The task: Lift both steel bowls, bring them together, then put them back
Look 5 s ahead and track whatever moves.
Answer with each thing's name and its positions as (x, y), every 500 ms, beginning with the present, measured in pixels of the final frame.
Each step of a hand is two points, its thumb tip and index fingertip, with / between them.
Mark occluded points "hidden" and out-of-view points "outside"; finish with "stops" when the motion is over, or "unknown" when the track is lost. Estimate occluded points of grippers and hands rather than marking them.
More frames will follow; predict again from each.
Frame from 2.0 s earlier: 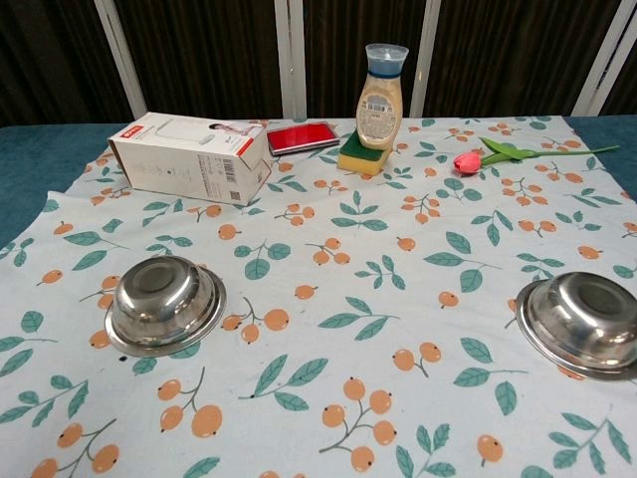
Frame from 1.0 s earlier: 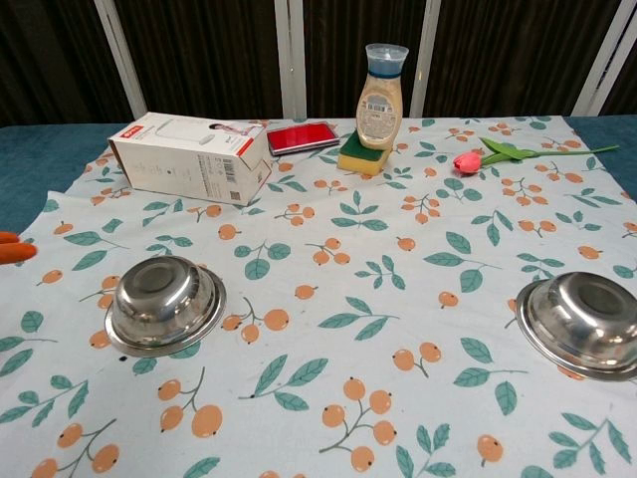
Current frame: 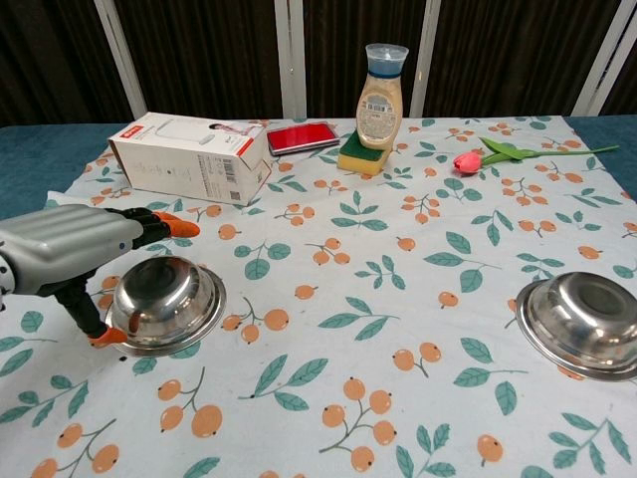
steel bowl: (165, 306) (174, 302) (184, 278) (169, 160) (161, 127) (159, 137) (169, 145) (166, 148) (171, 156) (194, 129) (225, 93)
steel bowl: (584, 326) (584, 326) (584, 326) (584, 326) (584, 326) (584, 326) (584, 326) (587, 332) (587, 300) (593, 212) (619, 69)
left robot hand: (127, 338)/(199, 231) (145, 341)/(211, 253) (155, 321)/(220, 232) (145, 210)/(202, 105) (141, 176)/(191, 77) (138, 185)/(190, 89) (149, 193)/(201, 98) (145, 194)/(197, 101) (151, 201)/(202, 108) (177, 181)/(222, 74) (212, 153)/(251, 30)
right robot hand: outside outside outside outside (614, 345)/(532, 246) (616, 369)/(530, 272) (624, 370)/(536, 271) (613, 375)/(532, 282) (607, 342)/(538, 246) (601, 255)/(557, 151) (621, 77)/(631, 14)

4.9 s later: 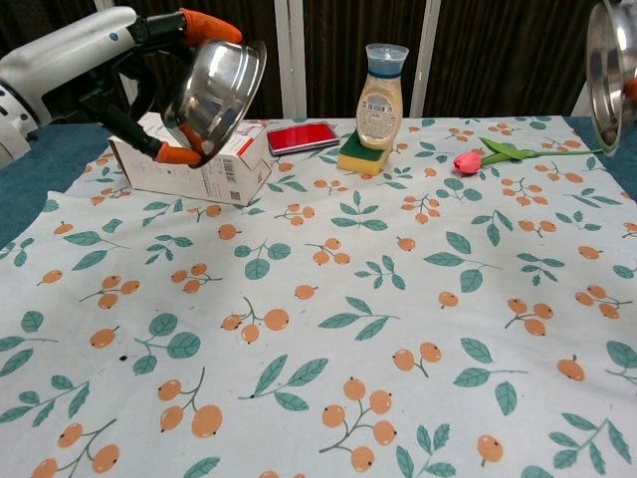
steel bowl: (215, 102) (266, 58) (338, 55) (372, 64) (391, 68) (387, 61) (370, 60) (384, 64) (398, 65) (381, 69) (294, 76)
steel bowl: (625, 73) (593, 55) (538, 78) (493, 79) (462, 89) (471, 85) (504, 69) (482, 76) (463, 80) (507, 71) (597, 99)
left robot hand: (201, 159)/(241, 38) (258, 128)/(291, 0) (332, 125)/(363, 0) (362, 138)/(392, 0) (381, 145)/(408, 0) (380, 140)/(402, 0) (359, 137)/(386, 0) (369, 142)/(401, 0) (387, 144)/(415, 0) (363, 152)/(400, 1) (274, 149)/(327, 4)
right robot hand: (625, 89)/(635, 15) (607, 30)/(609, 10) (551, 53)/(552, 42) (507, 43)/(511, 48) (473, 47)/(484, 59) (485, 37)/(495, 55) (526, 17)/(527, 41) (506, 19)/(509, 47) (485, 18)/(494, 50) (530, 17)/(535, 35) (594, 104)/(610, 38)

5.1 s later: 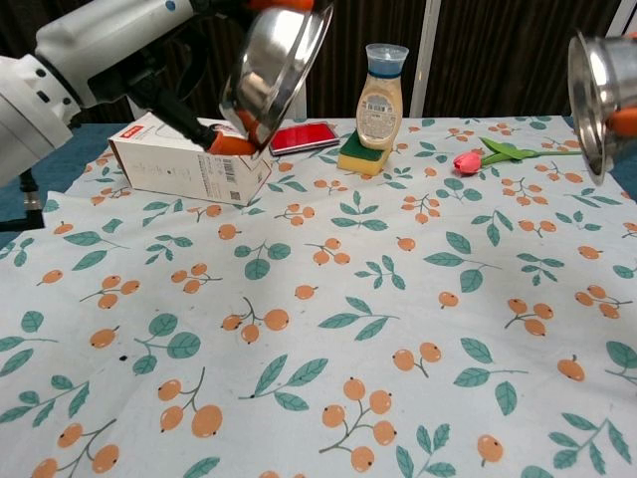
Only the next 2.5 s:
steel bowl: (277, 78) (198, 194) (171, 263) (178, 286) stops
steel bowl: (615, 105) (594, 241) (586, 309) (566, 326) (552, 329) (552, 329)
left robot hand: (256, 148)/(313, 5) (174, 242)/(233, 145) (143, 306)/(209, 212) (146, 305)/(213, 203) (90, 305)/(136, 198) (0, 314)/(23, 204)
right robot hand: (607, 122)/(625, 39) (618, 286)/(556, 185) (612, 351)/(535, 258) (585, 357)/(513, 252) (557, 343)/(494, 237) outside

